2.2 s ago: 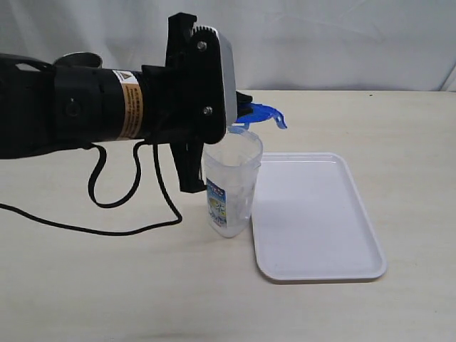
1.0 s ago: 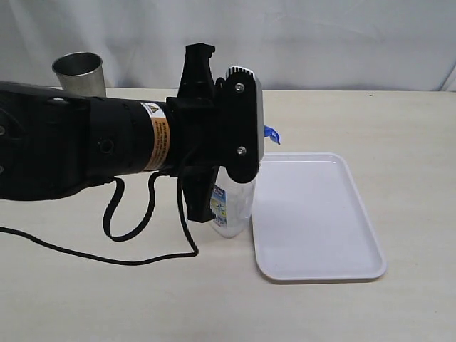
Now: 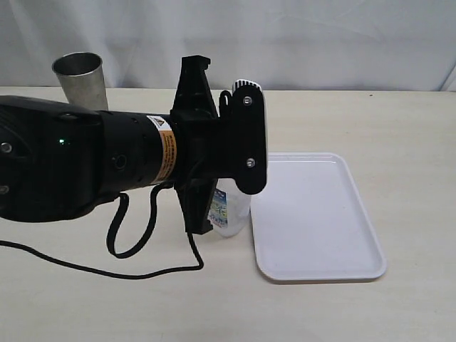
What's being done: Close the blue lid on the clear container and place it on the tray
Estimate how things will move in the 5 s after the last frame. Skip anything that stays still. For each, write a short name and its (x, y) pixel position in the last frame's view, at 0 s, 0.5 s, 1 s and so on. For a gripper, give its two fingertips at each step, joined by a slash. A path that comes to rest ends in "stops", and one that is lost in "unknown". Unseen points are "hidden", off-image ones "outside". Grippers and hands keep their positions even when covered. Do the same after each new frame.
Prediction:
robot's left gripper: (244, 145)/(244, 147) (245, 150)/(245, 152) (242, 156)/(243, 158) (243, 162)/(244, 165) (249, 164)/(250, 166) (241, 158)/(242, 160) (240, 160)/(241, 162) (247, 157)/(248, 159) (238, 160)/(239, 162) (250, 156)/(251, 158) (252, 164)/(253, 166)

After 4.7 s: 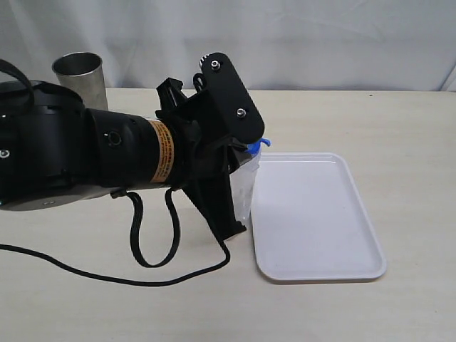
robot's left gripper: (247, 157)/(248, 159) (248, 166)/(249, 168) (252, 165)/(253, 167) (247, 155)/(258, 179) (223, 122)/(224, 122) (120, 82)/(120, 82) (150, 135)/(150, 135) (162, 149)/(162, 149) (162, 154)/(162, 154) (162, 150)/(162, 150) (184, 151)/(184, 151)
robot's right gripper: outside outside outside outside outside outside outside outside (343, 149)/(346, 147) (270, 166)/(271, 164) (276, 152)/(277, 150)

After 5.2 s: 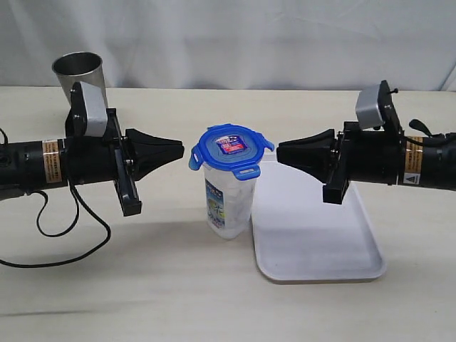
robot's left gripper: (185, 150)/(185, 150) (193, 149)/(193, 149) (194, 147)/(194, 147) (197, 152)/(197, 152) (198, 156)/(198, 156) (191, 153)/(191, 153) (183, 149)/(183, 149) stops
robot's right gripper: (276, 153)/(277, 152) (274, 163)/(275, 161) (275, 152)/(276, 150) (273, 151)/(274, 149) (274, 149)/(275, 147) (274, 149)/(275, 148) (283, 127)/(285, 125) (241, 126)/(242, 124) (231, 140)/(232, 138) (232, 144)/(233, 142) (236, 143)/(237, 141)

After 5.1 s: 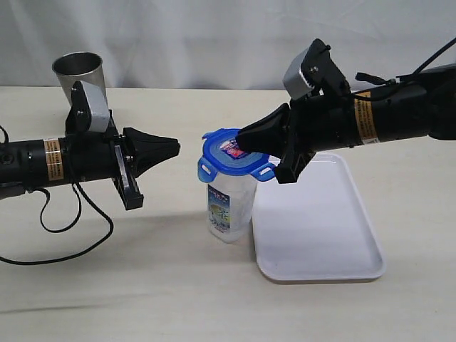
robot's left gripper: (181, 148)/(181, 148) (181, 147)/(181, 147) (174, 104)/(174, 104) (193, 122)/(193, 122) (193, 119)/(193, 119) (192, 118)/(192, 118) (192, 118)/(192, 118) (192, 118)/(192, 118) (192, 118)/(192, 118) (141, 110)/(141, 110) (160, 181)/(160, 181)
robot's right gripper: (237, 143)/(238, 140) (239, 139)/(240, 137) (240, 123)/(248, 113) (233, 160)/(234, 157) (265, 199)/(266, 195) (263, 199)/(264, 196) (262, 189)/(263, 186) (267, 187)/(268, 184) (268, 192)/(270, 190) (281, 189)/(282, 186) (287, 184)/(289, 181)

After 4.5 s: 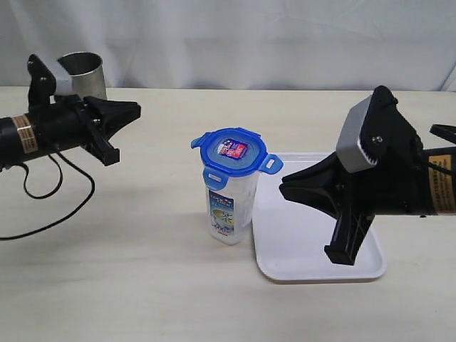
blue lid: (234, 152) (235, 149) (237, 146) (238, 144) (239, 147) (241, 149) (238, 149) (227, 146) (215, 144) (209, 143) (209, 143)
clear container: (232, 191) (233, 188) (234, 186) (235, 184) (235, 186) (236, 187) (233, 186) (223, 184) (213, 182) (207, 180) (207, 180)
robot's left gripper: (141, 110)/(141, 110) (160, 181)/(160, 181) (214, 180)/(224, 226) (229, 164)/(240, 212) (245, 174)/(254, 222) (255, 173)/(266, 221) (254, 174)/(264, 214) (228, 165)/(238, 200) (226, 168)/(234, 205) stops
robot's right gripper: (281, 189)/(282, 186) (287, 184)/(289, 181) (293, 179)/(295, 176) (293, 179)/(295, 176) (293, 179)/(295, 176) (293, 179)/(295, 176) (298, 172)/(300, 169) (284, 61)/(302, 53) (325, 40)/(347, 29) (193, 135)/(211, 110) (184, 177)/(197, 149)

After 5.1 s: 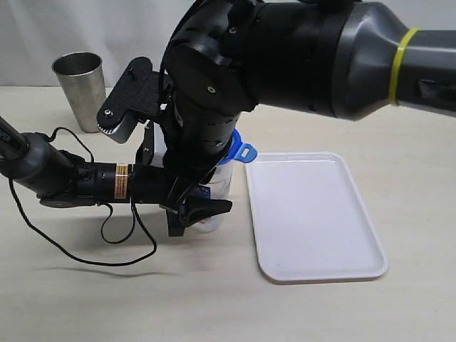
blue lid: (209, 143) (207, 135) (207, 137) (207, 139) (206, 139) (205, 139) (198, 134) (189, 127) (184, 124) (189, 129) (201, 150)
clear container: (207, 180) (205, 174) (206, 176) (207, 177) (206, 177) (205, 176) (200, 171) (193, 165) (189, 162) (197, 166) (204, 174)
robot's left gripper: (227, 170)/(234, 206) (222, 164)/(233, 198) (220, 161)/(232, 193) (225, 167)/(232, 203) (225, 165)/(232, 202) (225, 165)/(232, 201) (223, 162)/(232, 198) (215, 157)/(227, 190) (208, 152)/(221, 183) (218, 157)/(228, 192) (225, 160)/(231, 201)
robot's right gripper: (187, 175)/(199, 147) (195, 175)/(201, 150) (196, 169)/(200, 144) (185, 107)/(213, 88) (222, 147)/(248, 146) (213, 152)/(239, 153) (213, 149)/(238, 151) (197, 145)/(221, 149) (180, 138)/(201, 146) (191, 151)/(220, 148) (203, 108)/(233, 83)

